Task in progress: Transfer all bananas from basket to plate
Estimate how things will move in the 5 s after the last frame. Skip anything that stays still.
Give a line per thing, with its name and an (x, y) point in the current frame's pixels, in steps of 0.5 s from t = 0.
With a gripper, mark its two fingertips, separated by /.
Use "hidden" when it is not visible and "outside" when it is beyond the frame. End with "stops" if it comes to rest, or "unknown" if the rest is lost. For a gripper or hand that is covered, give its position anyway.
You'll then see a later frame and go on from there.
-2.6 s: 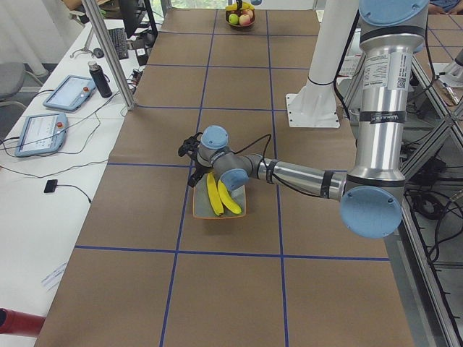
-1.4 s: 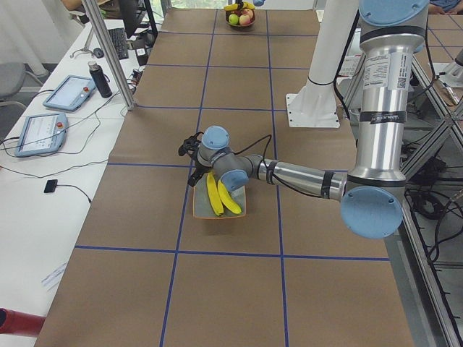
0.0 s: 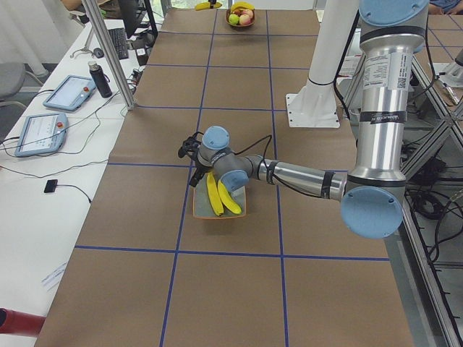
long yellow banana: (208, 6) (205, 27) (202, 47) hidden hidden hidden (203, 82) (203, 82) (203, 82) (201, 85) (202, 99)
robot's left gripper: (194, 183)/(205, 167) (190, 168)/(197, 150) (185, 138)/(185, 118) (188, 111)/(184, 93) (192, 96)/(187, 77) (198, 92)/(193, 74) (200, 92)/(196, 73) (201, 92)/(197, 74) (200, 88)/(198, 79) (200, 88)/(198, 80) (199, 101)/(198, 92)
robot's right gripper: (211, 11)/(209, 7) (204, 26)/(202, 24) (205, 47)/(204, 45) (206, 66)/(204, 63) (205, 75)/(202, 70) (211, 83)/(208, 77) (214, 85)/(211, 79) (216, 85)/(212, 80) (216, 85)/(212, 80) (219, 85)/(213, 77) (216, 75)/(208, 67)

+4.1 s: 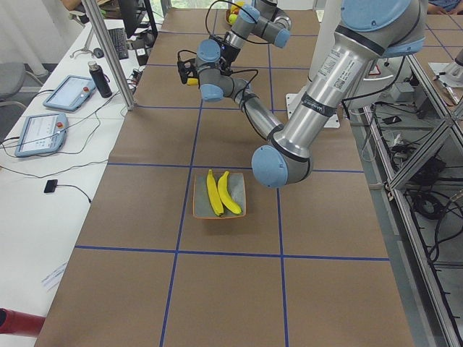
long yellow banana: (203, 82) (201, 86) (202, 104) (204, 124) (208, 149) (214, 173) (217, 181) (217, 190) (214, 197) stops
robot's left gripper: (200, 88)/(198, 79) (200, 90)/(198, 81) (199, 106)/(198, 98) (202, 131)/(202, 122) (206, 158)/(208, 149) (202, 175)/(207, 168) (203, 182)/(209, 176) (210, 182)/(216, 176) (208, 186)/(220, 174) (209, 186)/(222, 172) (208, 182)/(219, 165)
robot's right gripper: (216, 85)/(212, 80) (221, 84)/(213, 75) (212, 71)/(205, 64) (203, 60)/(198, 52) (203, 52)/(196, 43) (203, 50)/(197, 41) (203, 50)/(196, 41) (203, 50)/(196, 41) (203, 50)/(196, 41) (202, 48)/(196, 39) (201, 33)/(195, 25)

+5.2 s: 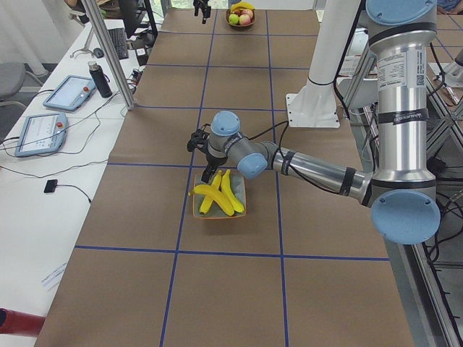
robot's left gripper: (207, 181)/(218, 164) (206, 180)/(217, 163) (205, 178)/(216, 161) (205, 174)/(217, 157) (206, 171)/(217, 155) (206, 171)/(217, 154) stops
robot's right gripper: (204, 25)/(197, 18) (216, 6)/outside outside (237, 0)/outside (246, 5)/(244, 0) (247, 6)/(247, 2) (246, 7)/(247, 3) (246, 7)/(247, 3) (244, 5)/(244, 2) outside outside

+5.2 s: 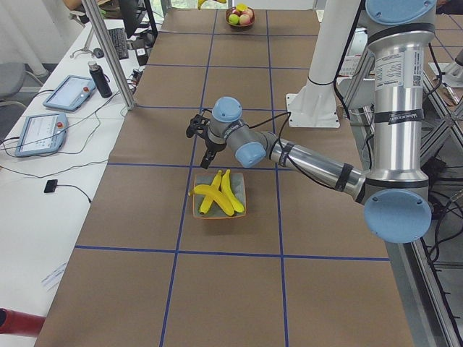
large arched yellow banana: (211, 1) (206, 16) (202, 41) (199, 66) (199, 78) (202, 83) (204, 84) (205, 84) (205, 84) (205, 84) (208, 95)
robot's left gripper: (205, 167)/(215, 149) (203, 164)/(213, 147) (201, 158)/(210, 141) (194, 141)/(202, 123) (194, 104)/(195, 85) (194, 92)/(193, 73) (195, 90)/(195, 71) (196, 89)/(195, 70) (196, 89)/(196, 70) (197, 85)/(197, 76) (197, 88)/(197, 79)
robot's right gripper: (217, 0)/outside (207, 23)/(207, 21) (201, 57)/(202, 55) (207, 76)/(207, 75) (207, 82)/(207, 81) (210, 85)/(210, 85) (213, 86)/(212, 86) (214, 85)/(213, 85) (213, 85)/(213, 84) (213, 85)/(213, 84) (215, 78)/(213, 79)

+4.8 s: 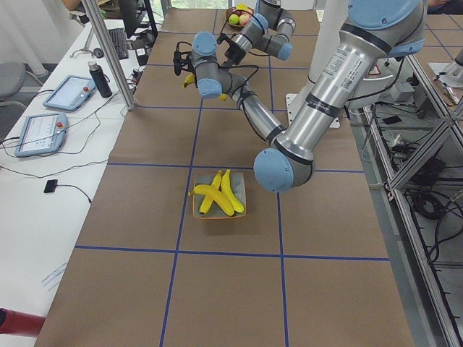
large arched yellow banana: (205, 85) (211, 113) (217, 141) (224, 164) (229, 180) (226, 181) (223, 183) stops
robot's left gripper: (198, 86)/(197, 77) (197, 98)/(197, 89) (203, 134)/(204, 126) (216, 170)/(217, 161) (218, 181)/(218, 173) (215, 181)/(216, 171) (212, 180)/(213, 170) (207, 182)/(209, 165) (195, 190)/(200, 171) (186, 213)/(194, 191) (192, 238)/(201, 213)
robot's right gripper: (214, 81)/(213, 81) (213, 71)/(213, 69) (208, 60)/(208, 55) (206, 56)/(206, 51) (206, 56)/(205, 50) (206, 56)/(206, 51) (206, 56)/(206, 51) (206, 56)/(206, 51) (203, 49)/(203, 43) (201, 32)/(200, 26) (206, 18)/(204, 11)

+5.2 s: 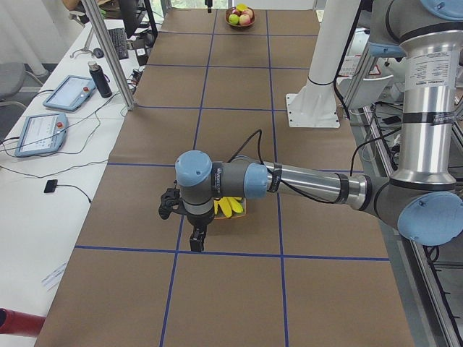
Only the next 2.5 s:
robot's left gripper: (199, 247)/(207, 222) (203, 250)/(208, 223) (202, 248)/(206, 220) (210, 248)/(213, 221) (216, 254)/(218, 227) (228, 261)/(228, 233)
robot's right gripper: (210, 14)/(207, 6) (223, 7)/(219, 0) (234, 4)/outside (239, 3)/outside (242, 4)/outside (243, 5)/outside

